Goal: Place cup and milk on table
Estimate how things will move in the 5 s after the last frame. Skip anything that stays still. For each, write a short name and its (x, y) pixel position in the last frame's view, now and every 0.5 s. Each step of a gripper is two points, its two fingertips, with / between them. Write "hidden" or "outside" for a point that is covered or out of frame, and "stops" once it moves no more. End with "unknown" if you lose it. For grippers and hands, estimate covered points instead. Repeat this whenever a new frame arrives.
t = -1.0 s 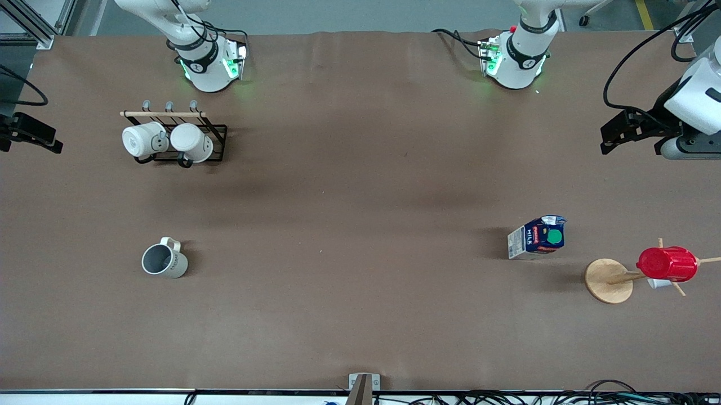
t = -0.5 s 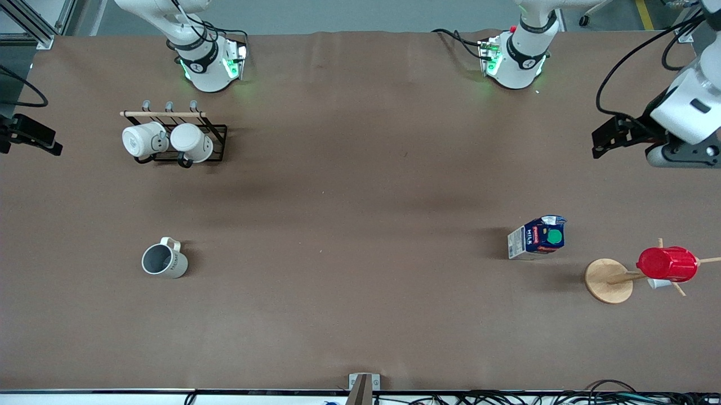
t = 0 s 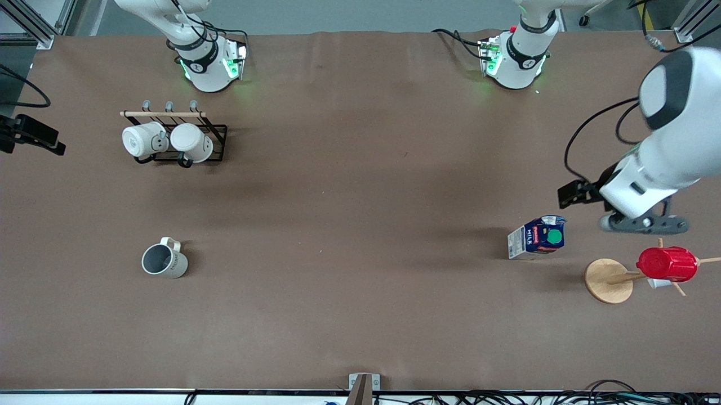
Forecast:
grey mug: (164, 259) (164, 259) (164, 259) (164, 259) (164, 259) (174, 257) (225, 249) (272, 241) (310, 231) (348, 221) (356, 221)
blue and white milk carton: (536, 237) (536, 237) (536, 237) (536, 237) (537, 236) (538, 232) (535, 229) (529, 227) (510, 224) (491, 221) (460, 220)
robot's left gripper: (562, 205)/(604, 207) (539, 218)/(574, 219) (532, 232)/(565, 233) (531, 234)/(559, 235) (536, 232)/(552, 233) (539, 229)/(553, 230) (544, 223)/(558, 224) (529, 224)/(543, 224) (511, 222)/(525, 221) (489, 216)/(503, 215) (457, 212)/(470, 211)
robot's right gripper: (15, 149)/(62, 151) (62, 191)/(102, 192) (113, 234)/(148, 232) (132, 261)/(165, 256) (134, 266)/(165, 260) (148, 266)/(156, 265) (179, 258)/(181, 258) (268, 243)/(269, 243) (336, 224)/(337, 224) (341, 222)/(342, 222) (339, 221)/(346, 221)

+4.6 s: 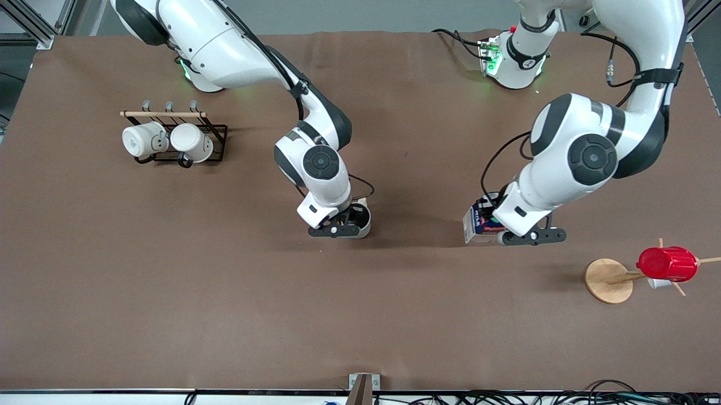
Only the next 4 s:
blue and white milk carton: (487, 220) (453, 220) (419, 219) (391, 216) (384, 213) stops
robot's left gripper: (483, 214)/(497, 214) (449, 213)/(463, 211) (415, 213)/(429, 212) (384, 208)/(396, 207) (374, 208)/(392, 206) (392, 210)/(428, 204) (531, 182)/(577, 176) (582, 149)/(632, 151) (595, 129)/(644, 131)
robot's right gripper: (342, 221)/(344, 221) (327, 220)/(338, 221) (197, 205)/(236, 217) (50, 184)/(96, 196) (9, 166)/(56, 172) (21, 159)/(68, 164) (12, 154)/(60, 158) stops

